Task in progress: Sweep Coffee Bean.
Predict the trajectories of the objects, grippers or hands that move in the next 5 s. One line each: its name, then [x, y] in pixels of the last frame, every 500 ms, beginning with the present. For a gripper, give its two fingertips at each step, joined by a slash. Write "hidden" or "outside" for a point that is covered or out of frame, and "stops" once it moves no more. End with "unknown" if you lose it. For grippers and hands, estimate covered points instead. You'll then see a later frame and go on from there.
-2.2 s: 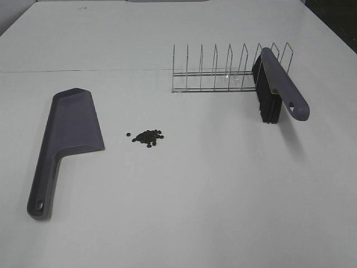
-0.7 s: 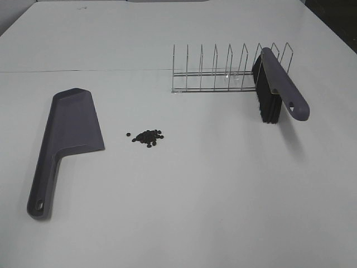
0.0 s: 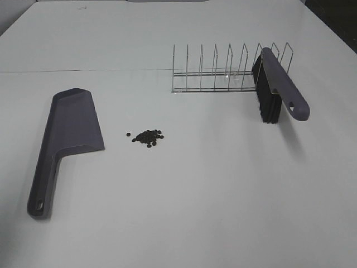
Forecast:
grey dustpan: [66, 140] [66, 140] [66, 140] [66, 140] [64, 140] [59, 139] stops
grey brush with black bristles: [277, 85] [277, 85] [277, 85] [277, 85] [277, 85] [277, 85] [277, 85] [277, 85] [277, 85] [279, 86] [289, 90]
left gripper: outside [22, 143]/[0, 156] [51, 149]/[6, 164] [59, 162]/[16, 174] [56, 175]/[26, 180] [39, 175]/[21, 171] [32, 173]/[15, 168] stops
right gripper: outside outside outside outside outside outside outside outside [299, 45]/[341, 39] [274, 66]/[307, 62] [274, 84]/[290, 79]

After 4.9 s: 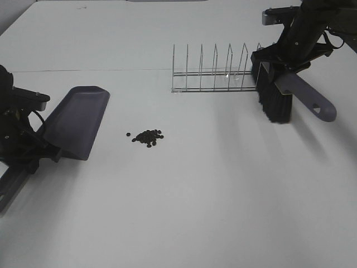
grey dustpan: [58, 140] [56, 144] [59, 148] [67, 150] [74, 152] [74, 152] [73, 153] [71, 154] [65, 154] [65, 154] [66, 151]
grey brush with black bristles: [287, 89] [301, 54] [282, 63] [245, 100] [209, 137] [136, 144] [137, 96] [222, 63] [279, 88] [295, 103] [296, 106]
cluster of coffee beans: [147, 137] [147, 137] [147, 137] [147, 137] [147, 137] hidden [84, 157] [83, 157] [78, 153] [78, 151] [80, 149]
single coffee bean: [149, 146] [149, 146] [149, 146] [149, 146] [149, 146] hidden [109, 189] [114, 192] [113, 192] stops
left gripper: [32, 174]/[15, 168] [27, 179]/[10, 173] [27, 183]/[10, 175] [32, 184]/[15, 177] [36, 186]/[20, 178] [36, 186]/[20, 178] [36, 187]/[20, 179] [37, 191]/[20, 183] [38, 192]/[19, 186] [39, 192]/[19, 186] [42, 190]/[22, 185]
right gripper: [272, 83]/[288, 78] [286, 50]/[305, 41] [263, 58]/[283, 49] [223, 95]/[241, 86] [184, 131]/[199, 124] [120, 129]/[137, 123] [123, 83]/[140, 74] [198, 55]/[217, 44] [255, 81]/[273, 71] [276, 96]/[293, 89] [282, 98]/[299, 94]

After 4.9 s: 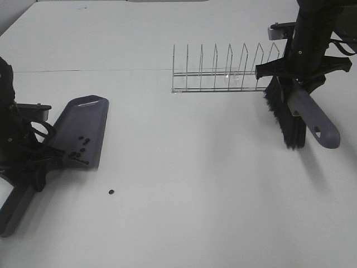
grey dustpan: [66, 153] [68, 147] [69, 147] [74, 140] [80, 131] [85, 124] stops
grey brush with black bristles: [298, 109] [288, 97] [281, 80] [278, 81] [275, 80] stops
cluster of coffee beans: [79, 151] [83, 146] [84, 145] [88, 139] [93, 130] [97, 123] stops
left gripper: [40, 192]/[20, 186] [47, 185]/[28, 181] [49, 184]/[30, 179] [56, 176]/[37, 173] [64, 167]/[45, 164] [74, 152]/[52, 152] [82, 150]/[41, 152] [58, 162]/[23, 163] [35, 174]/[5, 173] [9, 174]/[0, 173] outside
right gripper: [285, 102]/[302, 97] [274, 88]/[290, 84] [269, 70]/[285, 68] [266, 63]/[292, 60] [264, 52]/[301, 49] [283, 15]/[325, 9] outside outside outside outside outside

